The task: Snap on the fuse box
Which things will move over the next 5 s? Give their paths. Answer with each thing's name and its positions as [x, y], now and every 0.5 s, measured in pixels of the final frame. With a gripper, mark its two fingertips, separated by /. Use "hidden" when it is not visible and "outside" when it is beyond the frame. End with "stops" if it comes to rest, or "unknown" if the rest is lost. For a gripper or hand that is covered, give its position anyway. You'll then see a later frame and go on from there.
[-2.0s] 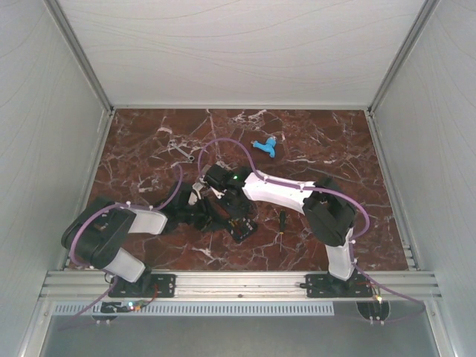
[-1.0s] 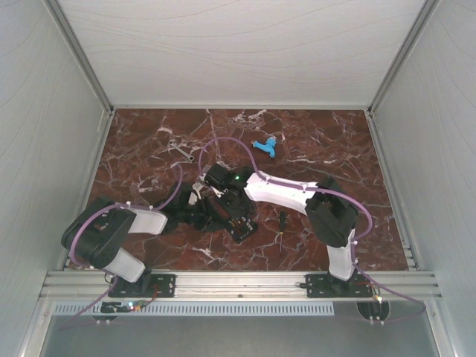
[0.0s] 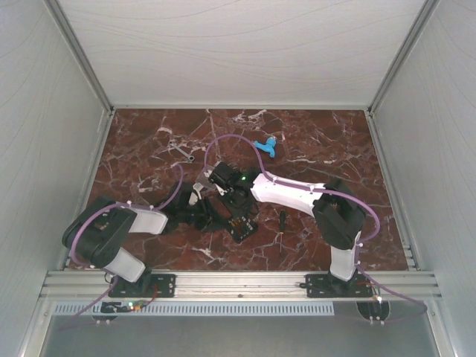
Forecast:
robot's right gripper: [236, 218]/[239, 216] [237, 218]/[239, 217] [237, 219]/[239, 218] [238, 220]/[239, 219] [238, 222]/[239, 221] [239, 221]/[240, 220] [237, 219]/[238, 218] [237, 219]/[239, 217] [238, 221]/[239, 220] [241, 227]/[242, 226] [241, 227]/[243, 226]

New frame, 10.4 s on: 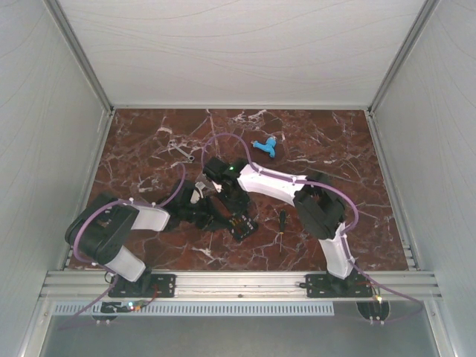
robot's left gripper: [227, 226]/[229, 223] [227, 226]/[229, 223] [227, 226]/[230, 223] [227, 226]/[230, 223] [227, 226]/[230, 223] [227, 226]/[230, 223] [224, 220]/[229, 216] [205, 210]/[215, 200] [202, 212]/[215, 199] stops
robot's right gripper: [239, 221]/[240, 220] [238, 218]/[239, 218] [238, 219]/[240, 218] [240, 221]/[242, 220] [240, 222]/[241, 221] [240, 222]/[241, 221] [234, 210]/[238, 207] [230, 205]/[239, 198] [228, 201]/[236, 194] stops

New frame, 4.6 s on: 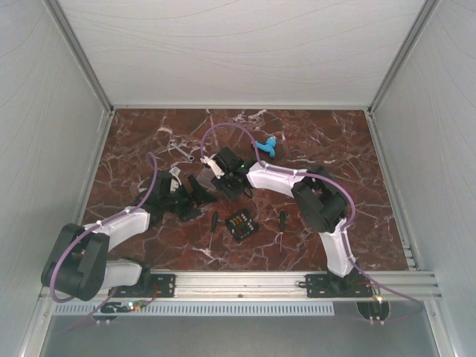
robot's left gripper: [201, 212]/[215, 199] [201, 213]/[215, 199] [202, 214]/[216, 200] [208, 207]/[216, 198] [214, 195]/[218, 190] [217, 193]/[219, 190] [219, 195]/[220, 194] [221, 196]/[221, 196] [219, 186]/[219, 186] [221, 182]/[221, 182] [221, 182]/[221, 181]
robot's right gripper: [228, 199]/[233, 193] [228, 199]/[234, 193] [232, 198]/[235, 196] [234, 199]/[236, 196] [221, 199]/[224, 196] [219, 199]/[221, 196] [218, 200]/[221, 197] [220, 201]/[224, 196] [226, 191]/[232, 190] [223, 185]/[225, 186] [223, 185]/[224, 185]

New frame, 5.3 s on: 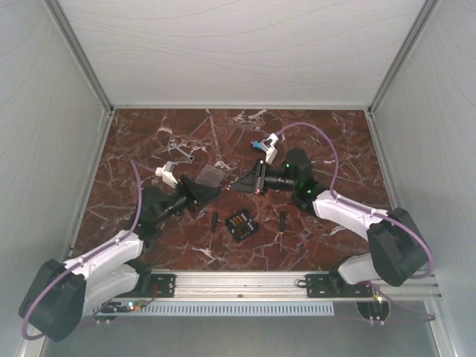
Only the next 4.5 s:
red blade fuse: [228, 187] [236, 208] hidden hidden hidden hidden hidden hidden hidden hidden
robot's left gripper: [219, 192]/[221, 189] [220, 215]/[226, 210] [225, 227]/[232, 222] [227, 231]/[232, 227] stops
robot's right gripper: [231, 188]/[231, 188] [235, 207]/[236, 207] [242, 227]/[243, 227] [243, 231]/[245, 230] [241, 229]/[242, 228] [244, 229]/[245, 228] [243, 231]/[244, 230] [240, 231]/[243, 229] [241, 228]/[243, 227] [239, 226]/[242, 224]

